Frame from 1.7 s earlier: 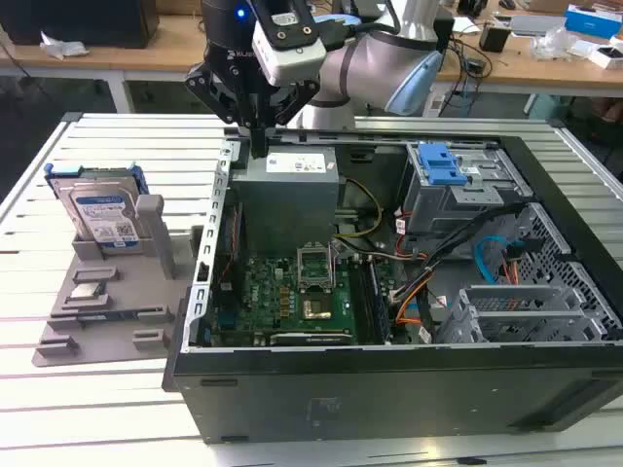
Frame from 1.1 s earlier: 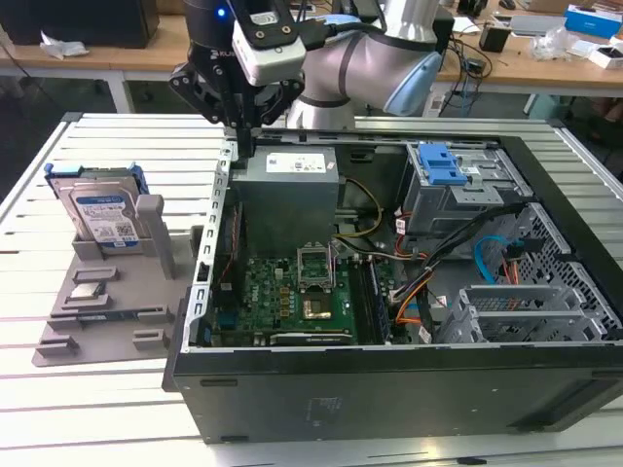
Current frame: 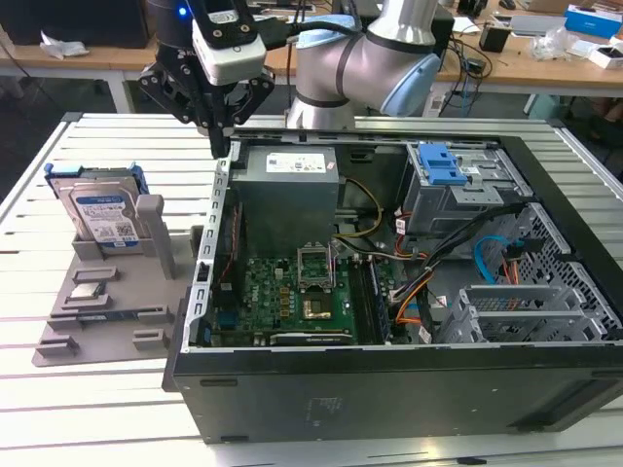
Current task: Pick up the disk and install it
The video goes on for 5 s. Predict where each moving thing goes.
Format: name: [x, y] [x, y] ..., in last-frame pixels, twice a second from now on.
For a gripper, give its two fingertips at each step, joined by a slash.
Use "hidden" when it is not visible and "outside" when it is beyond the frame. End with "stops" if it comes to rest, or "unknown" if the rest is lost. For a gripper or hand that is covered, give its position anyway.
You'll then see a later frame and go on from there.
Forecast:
gripper: [226, 154]/[226, 154] [216, 154]/[216, 154] [207, 154]/[207, 154] [197, 154]/[197, 154] [188, 154]/[188, 154] [171, 154]/[171, 154] [163, 154]/[163, 154] [152, 154]/[152, 154] [142, 154]/[142, 154] [135, 154]/[135, 154] [125, 154]/[125, 154]

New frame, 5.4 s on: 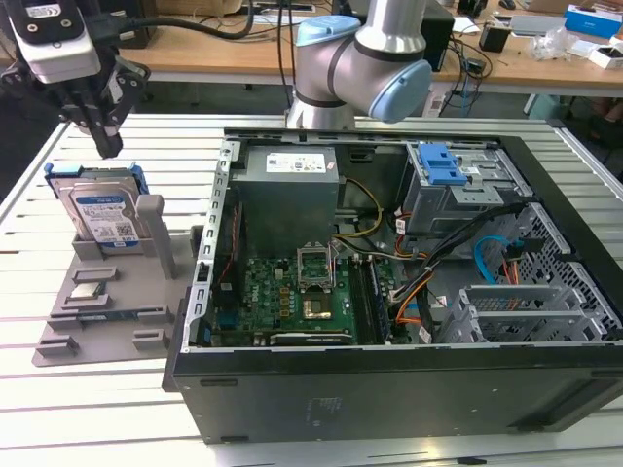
gripper: [118, 154]/[117, 154] [108, 154]/[108, 154] [101, 154]/[100, 154] [92, 154]/[92, 154] [80, 154]/[80, 154] [70, 154]/[70, 154] [58, 154]/[58, 154] [50, 154]/[50, 154] [38, 154]/[37, 154] [27, 154]/[27, 154] [24, 154]/[24, 154]

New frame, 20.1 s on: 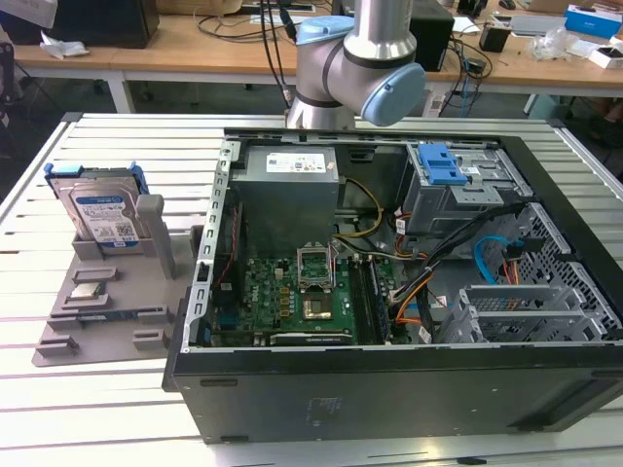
gripper: [10, 155]/[10, 155] [17, 145]/[1, 164] [19, 142]/outside [23, 138]/[4, 159] [28, 130]/[10, 151] [31, 128]/[14, 148] [35, 131]/[17, 152] [37, 134]/[20, 155] [39, 137]/[22, 157] [41, 140]/[25, 160] [45, 143]/[29, 163]

